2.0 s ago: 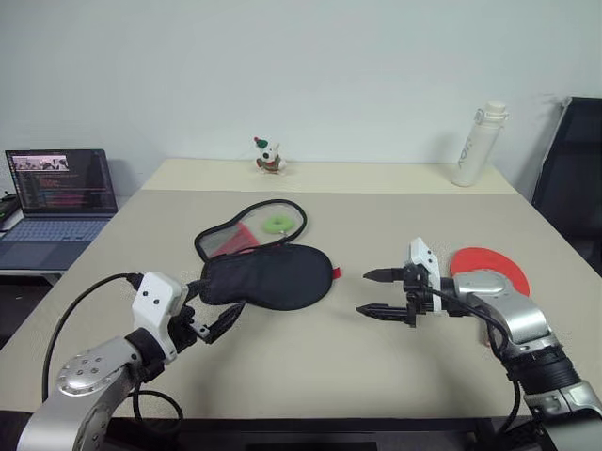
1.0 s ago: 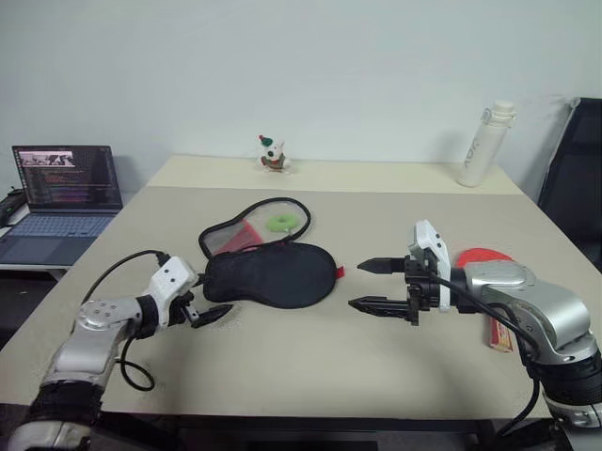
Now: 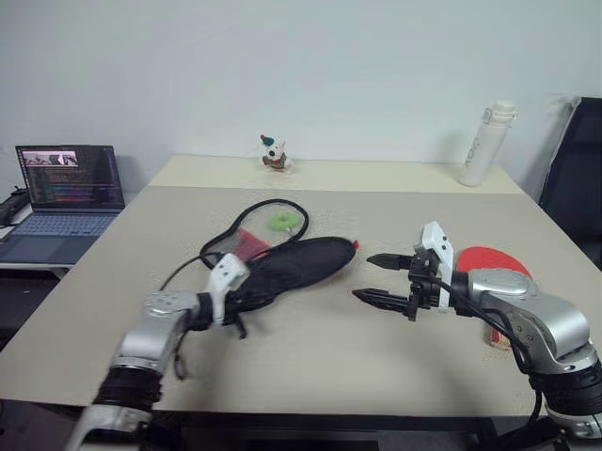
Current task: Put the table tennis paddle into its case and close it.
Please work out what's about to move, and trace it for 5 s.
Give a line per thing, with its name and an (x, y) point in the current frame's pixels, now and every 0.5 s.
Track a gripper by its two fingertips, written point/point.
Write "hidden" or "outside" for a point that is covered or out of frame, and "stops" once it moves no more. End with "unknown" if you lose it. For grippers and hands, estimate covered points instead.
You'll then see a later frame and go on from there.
red and black paddle case: (276, 251) (305, 254) (307, 255) (306, 254) (303, 250) (303, 252) (303, 253) (324, 262) (336, 256) (340, 256) (344, 256)
green ring zipper pull: (283, 222) (282, 225) (283, 225) (283, 225) (280, 225) (280, 225) (280, 225) (286, 230) (292, 231) (296, 232) (301, 232)
left gripper: (270, 290)/(276, 297) (320, 285)/(326, 290) (268, 282)/(280, 300) (245, 274)/(259, 291) (243, 278)/(256, 295) (245, 278)/(259, 294) (249, 280)/(264, 297) (262, 280)/(275, 300) (271, 283)/(284, 303) (275, 277)/(288, 297) (279, 272)/(292, 292)
right gripper: (366, 259)/(352, 292) (378, 255)/(363, 286) (372, 283)/(351, 302) (340, 281)/(324, 293) (312, 277)/(306, 282) (305, 290)/(300, 294) (320, 287)/(315, 291) (373, 284)/(370, 288) (397, 263)/(394, 268) (422, 251)/(409, 258) (447, 239)/(424, 249)

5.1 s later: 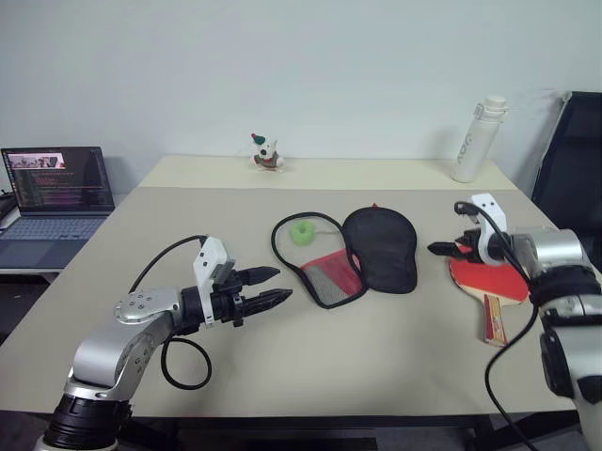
red table tennis paddle: (488, 284) (488, 284) (486, 284) (463, 271) (409, 243) (363, 235) (376, 235) (377, 237) (379, 240) stops
left gripper: (280, 271)/(293, 291) (293, 270)/(303, 293) (297, 267)/(306, 291) (290, 270)/(300, 293) (278, 275)/(289, 297) (275, 274)/(288, 295) (275, 271)/(287, 293) (275, 269)/(287, 290) stops
right gripper: (451, 237)/(427, 247) (475, 272)/(449, 282) (491, 288)/(470, 296) (467, 285)/(455, 290) (421, 264)/(410, 269) (374, 256)/(364, 261) (385, 255)/(375, 260) (387, 256)/(377, 261) (389, 257)/(379, 262) (390, 260)/(380, 264) (393, 263)/(383, 268)

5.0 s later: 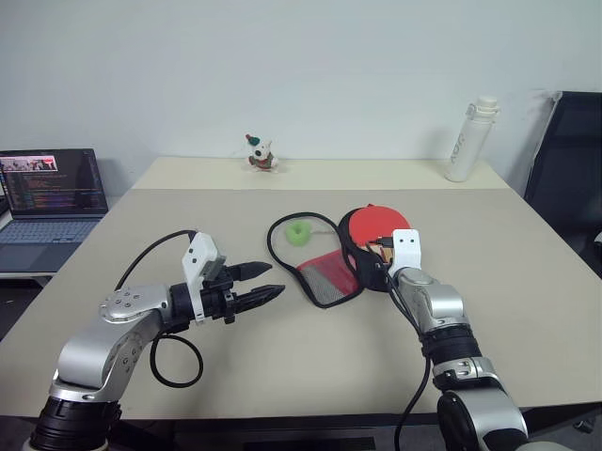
red and black paddle case: (340, 256) (340, 256) (340, 256) (340, 256) (340, 256) (341, 256) (346, 257) (351, 257) (371, 246) (379, 249) (379, 249)
left gripper: (273, 266)/(285, 288) (272, 266)/(284, 288) (271, 267)/(284, 288) (271, 268)/(284, 288) (271, 267)/(283, 288) (273, 267)/(285, 285) (282, 267)/(290, 277) (291, 267)/(296, 270) (335, 235)/(340, 239) (373, 212)/(376, 216) (311, 229)/(315, 232)
right gripper: (393, 263)/(383, 268) (394, 266)/(384, 270) (391, 266)/(381, 271) (388, 266)/(378, 271) (390, 264)/(372, 269) (394, 260)/(366, 267) (398, 258)/(371, 270) (403, 256)/(375, 272) (434, 252)/(406, 268) (457, 252)/(426, 264) (423, 245)/(399, 254)

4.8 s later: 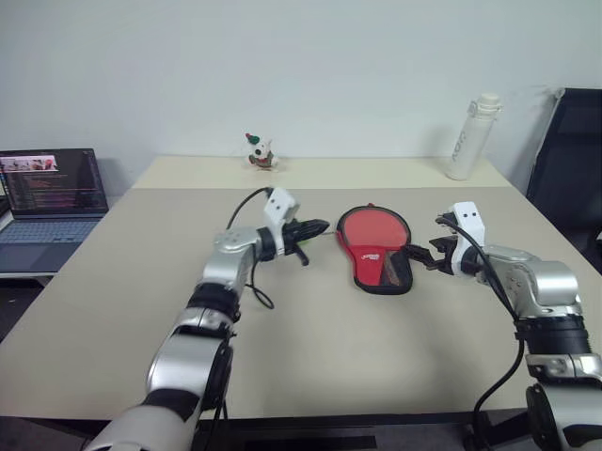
red table tennis paddle: (378, 243) (385, 243) (370, 243) (368, 243) (347, 269) (343, 309) (349, 315) (350, 316) stops
red and black paddle case: (376, 249) (382, 249) (370, 249) (368, 249) (348, 276) (346, 321) (352, 328) stops
green ring zipper pull: (300, 233) (306, 233) (295, 234) (294, 235) (293, 240) (298, 259) (300, 264) (301, 265) (310, 266) (307, 265) (305, 265)
left gripper: (326, 222)/(329, 225) (289, 240)/(293, 242) (287, 235)/(290, 239) (272, 265)/(275, 269) (271, 311)/(274, 315) (282, 342)/(284, 346) (283, 343)/(286, 347) (282, 341)/(285, 345) (281, 340)/(284, 344) (273, 316)/(277, 320) (256, 277)/(271, 290)
right gripper: (429, 241)/(401, 248) (414, 251)/(397, 262) (382, 256)/(378, 260) (381, 258)/(377, 263) (360, 286)/(356, 291) (361, 332)/(358, 337) (368, 340)/(364, 344) (369, 342)/(365, 347) (412, 333)/(395, 335) (372, 282)/(350, 292) (336, 269)/(310, 288)

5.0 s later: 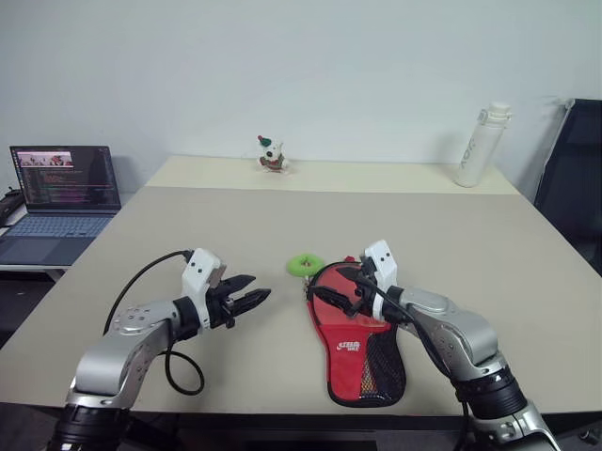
green ring zipper pull: (305, 265) (305, 265) (303, 264) (302, 263) (299, 249) (339, 230) (376, 240) (395, 242) (378, 273) (369, 286) (368, 286)
left gripper: (256, 277)/(271, 290) (270, 251)/(294, 265) (293, 256)/(314, 273) (303, 267)/(308, 272) (300, 253)/(305, 256) (338, 232)/(342, 237) (374, 240)/(379, 245) (392, 241)/(397, 246) (365, 231)/(380, 240) (341, 231)/(356, 246) (336, 257)/(344, 279)
right gripper: (336, 269)/(310, 288) (344, 284)/(321, 305) (343, 288)/(318, 308) (342, 286)/(318, 306) (340, 290)/(316, 311) (338, 298)/(314, 318) (341, 302)/(318, 321) (341, 302)/(318, 320) (336, 304)/(313, 323) (335, 313)/(313, 337) (355, 302)/(336, 329)

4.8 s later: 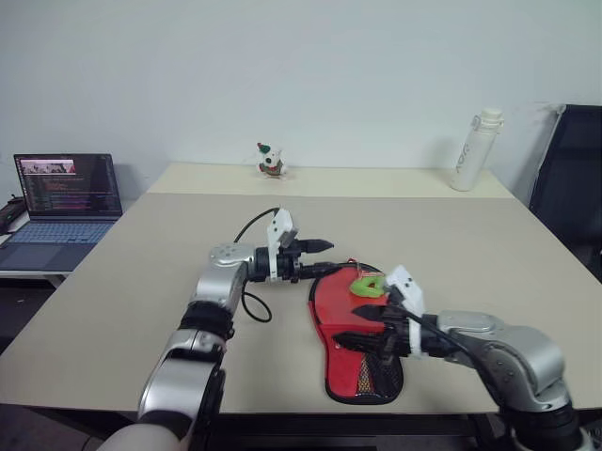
red table tennis paddle: (354, 317) (354, 317) (354, 317) (354, 317) (354, 317) (357, 317) (363, 319) (366, 320) (369, 322) (371, 323) (366, 321)
red and black paddle case: (357, 331) (358, 331) (359, 331) (359, 331) (359, 331) (362, 331) (367, 332) (370, 333) (373, 335) (374, 336) (369, 334)
green ring zipper pull: (368, 286) (368, 286) (368, 286) (375, 277) (381, 269) (405, 271) (432, 296) (449, 340) (457, 371) hidden (408, 446)
left gripper: (334, 245)/(342, 267) (338, 274)/(346, 298) (342, 297)/(351, 323) (348, 297)/(356, 324) (353, 298)/(360, 324) (357, 297)/(365, 322) (365, 294)/(374, 318) (372, 294)/(381, 319) (376, 295)/(384, 321) (378, 293)/(387, 319) (357, 287)/(367, 313)
right gripper: (351, 311)/(332, 337) (361, 288)/(342, 316) (366, 272)/(348, 301) (373, 269)/(362, 287) (380, 266)/(375, 273) (404, 268)/(401, 271) (431, 295)/(427, 299) (447, 343)/(442, 349) (449, 406)/(445, 409) (439, 449)/(434, 449) (428, 369)/(424, 384)

